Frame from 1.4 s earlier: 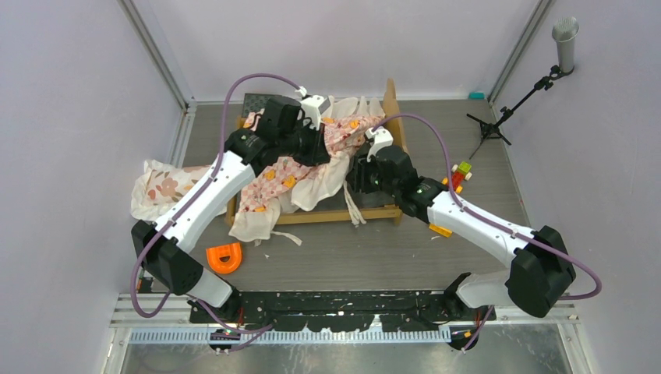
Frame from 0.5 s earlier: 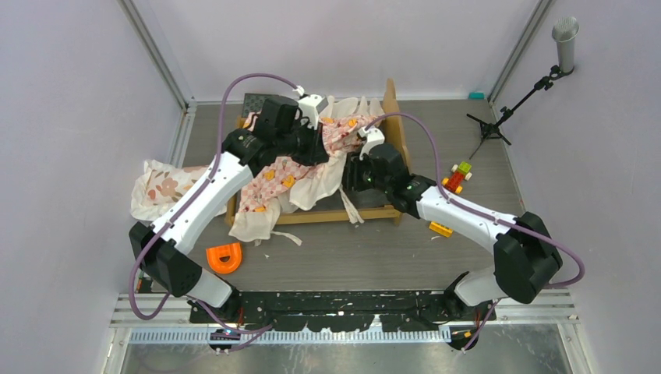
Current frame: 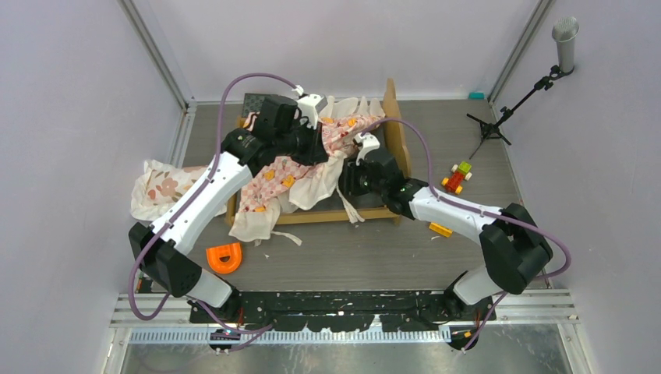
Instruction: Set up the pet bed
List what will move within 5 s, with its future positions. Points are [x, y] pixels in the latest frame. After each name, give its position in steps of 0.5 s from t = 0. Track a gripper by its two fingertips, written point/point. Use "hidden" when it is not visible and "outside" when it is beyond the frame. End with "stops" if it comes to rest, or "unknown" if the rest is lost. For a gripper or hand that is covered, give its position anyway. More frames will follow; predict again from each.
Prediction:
robot's left gripper: [326, 157]/[327, 158] [326, 159]/[327, 159] [332, 173]/[333, 173] [332, 178]/[332, 178] [330, 179]/[331, 180] [329, 179]/[330, 180] [330, 180]/[330, 180] [331, 181]/[331, 181] [331, 181]/[331, 181] [331, 184]/[332, 184] [334, 188]/[335, 188]
robot's right gripper: [336, 183]/[346, 181] [346, 179]/[350, 179] [362, 177]/[364, 176] [372, 175]/[374, 174] [374, 175]/[376, 174] [378, 168]/[380, 167] [372, 174]/[374, 173] [369, 182]/[371, 181] [368, 185]/[370, 184] [368, 190]/[371, 189] [368, 197]/[370, 196]

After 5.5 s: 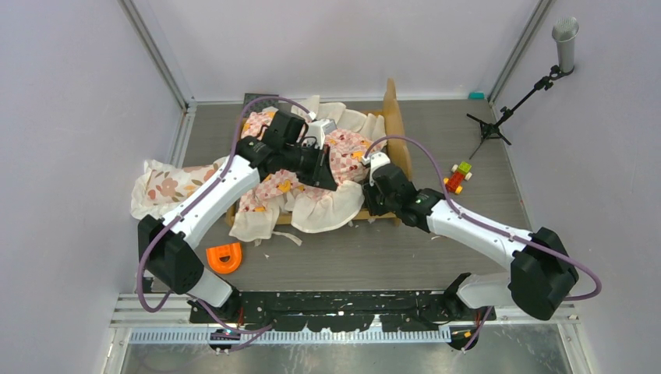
robot's left gripper: [336, 188]/[336, 188] [336, 187]/[337, 188] [336, 184]/[337, 184] [336, 184]/[337, 184] [336, 184]/[337, 184] [341, 188]/[341, 188] [348, 197]/[348, 197] [341, 200]/[349, 203] [342, 212]/[355, 222] [336, 206]/[349, 220] [337, 208]/[345, 220]
robot's right gripper: [367, 203]/[374, 200] [364, 200]/[374, 194] [343, 220]/[353, 211] [335, 212]/[347, 202] [336, 209]/[340, 206] [349, 211]/[350, 210] [363, 231]/[370, 226] [374, 223]/[385, 217] [387, 217]/[399, 213] stops

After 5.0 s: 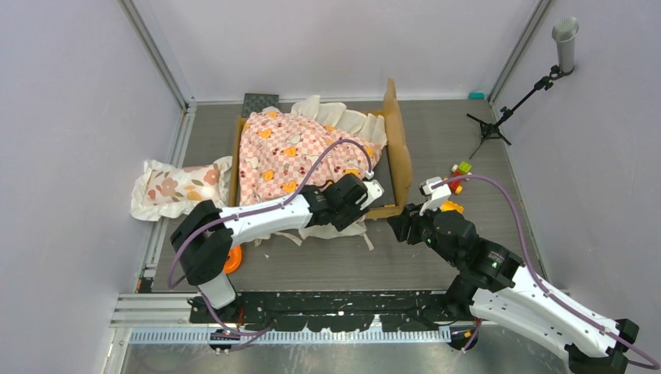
pink checkered cushion with cream ruffles: [306, 168] [295, 186] [294, 184] [292, 178] [291, 177] [290, 177] [290, 178] [292, 180] [295, 184] stops
wooden pet bed frame: [321, 161] [315, 175] [313, 173] [310, 167] [309, 167] [309, 167] [309, 169] [310, 172] [312, 176] stops
orange U-shaped toy: [224, 257] [222, 260] [221, 262] [221, 262] [221, 262] [221, 262] [220, 262] [219, 262] [211, 262] [202, 262] [202, 262]
robot's left gripper: [337, 208]/[345, 220] [350, 217]/[352, 219] [346, 212]/[348, 215] [344, 203]/[346, 205] [341, 200]/[342, 202] [339, 200]/[341, 203] [339, 200]/[340, 203] [341, 207]/[343, 210] [344, 208]/[347, 213] [342, 198]/[351, 210] [359, 228]/[367, 247]
robot's right gripper: [388, 219]/[400, 215] [395, 219]/[407, 216] [396, 219]/[407, 221] [386, 220]/[398, 225] [361, 221]/[378, 217] [349, 214]/[366, 205] [351, 202]/[356, 199] [363, 207]/[364, 207] [382, 222]/[382, 222] [388, 230]/[389, 230] [386, 227]/[386, 227]

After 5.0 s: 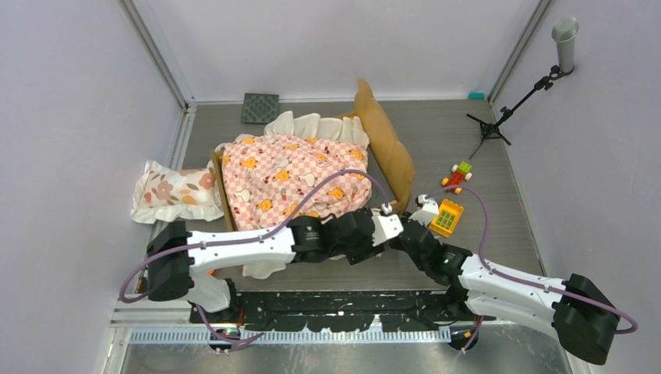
robot's left gripper: [359, 228]/[367, 248] [366, 216]/[374, 230] [353, 229]/[361, 247] [357, 235]/[360, 241] [350, 225]/[351, 226] [337, 207]/[338, 208] [330, 209]/[337, 215] [331, 196]/[346, 210] [329, 197]/[346, 212] [290, 203]/[315, 213] [201, 218]/[221, 206]
robot's right gripper: [386, 227]/[386, 227] [388, 230]/[388, 230] [386, 228]/[386, 228] [384, 228]/[385, 228] [386, 230]/[386, 230] [388, 231]/[389, 231] [402, 227]/[403, 227] [417, 217]/[418, 217] [419, 216]/[419, 217] [421, 222]/[422, 223] [420, 222]/[421, 223]

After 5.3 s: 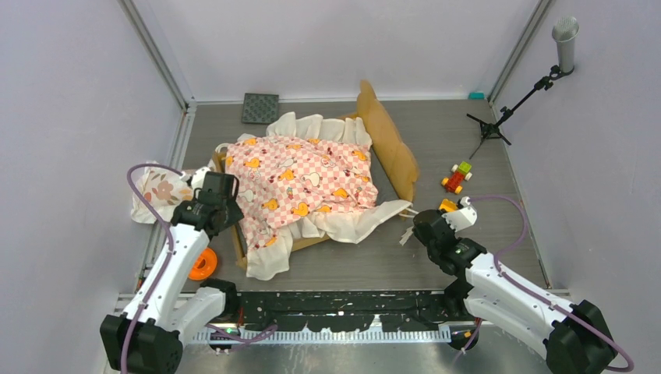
pink checkered cushion with cream ruffles: [303, 186] [303, 186] [306, 180] [312, 170] [308, 168] stops
wooden pet bed frame: [318, 180] [318, 180] [321, 175] [326, 166] [323, 164] stops
robot's left gripper: [218, 224]/[233, 215] [228, 222]/[234, 218] [233, 221]/[235, 220] [238, 200]/[240, 199] [231, 196]/[233, 196] [229, 193]/[231, 192] [228, 192]/[230, 192] [227, 188]/[230, 187] [216, 178]/[227, 173] [209, 176]/[232, 165] [273, 206]/[297, 207]
robot's right gripper: [420, 222]/[420, 223] [420, 222]/[420, 222] [420, 221]/[421, 222] [423, 218]/[423, 218] [418, 220]/[419, 220] [410, 237]/[413, 239] [409, 245]/[419, 252] [412, 240]/[426, 251] [415, 240]/[430, 252] [403, 229]/[419, 238] [396, 234]/[410, 240]

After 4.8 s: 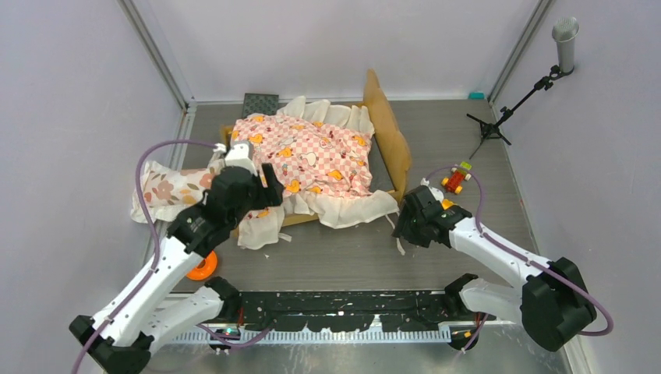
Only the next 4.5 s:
robot's left gripper: [257, 188]/[281, 185] [300, 227]/[322, 235] [294, 225]/[317, 233] [291, 227]/[314, 234] [290, 228]/[314, 235] [288, 230]/[312, 236] [288, 231]/[311, 238] [318, 240]/[337, 255] [327, 240]/[345, 255] [341, 242]/[359, 260]
robot's right gripper: [395, 234]/[410, 240] [404, 229]/[419, 234] [403, 227]/[419, 231] [410, 231]/[411, 231] [403, 225]/[403, 225] [389, 224]/[391, 226] [392, 222]/[402, 231] [395, 232]/[406, 239] [396, 240]/[401, 243] [400, 241]/[400, 241]

